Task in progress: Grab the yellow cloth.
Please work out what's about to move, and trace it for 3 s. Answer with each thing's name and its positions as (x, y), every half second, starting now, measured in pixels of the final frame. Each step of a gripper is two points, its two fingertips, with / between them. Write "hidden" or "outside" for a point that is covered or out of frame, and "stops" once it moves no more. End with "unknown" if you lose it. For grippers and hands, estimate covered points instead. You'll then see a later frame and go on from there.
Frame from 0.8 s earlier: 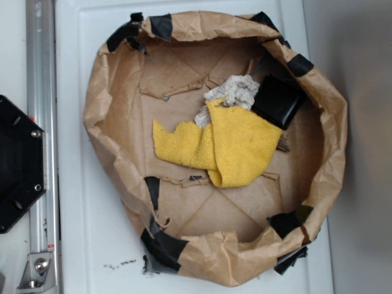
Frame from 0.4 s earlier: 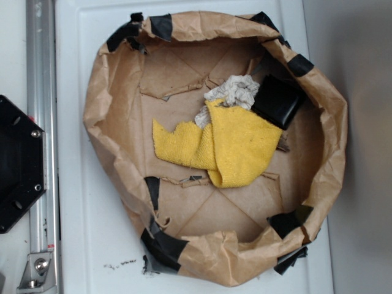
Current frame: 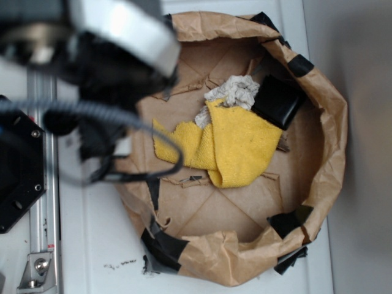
yellow cloth: (223, 146) (223, 146) (223, 146) (223, 146) (223, 146) (218, 137) (205, 119)
robot gripper: (101, 83)/(138, 67) (197, 91)/(233, 93) (225, 135)/(260, 144) (221, 148)/(249, 162) (223, 153)/(239, 161) (227, 143)/(236, 147) (250, 111)/(258, 115)

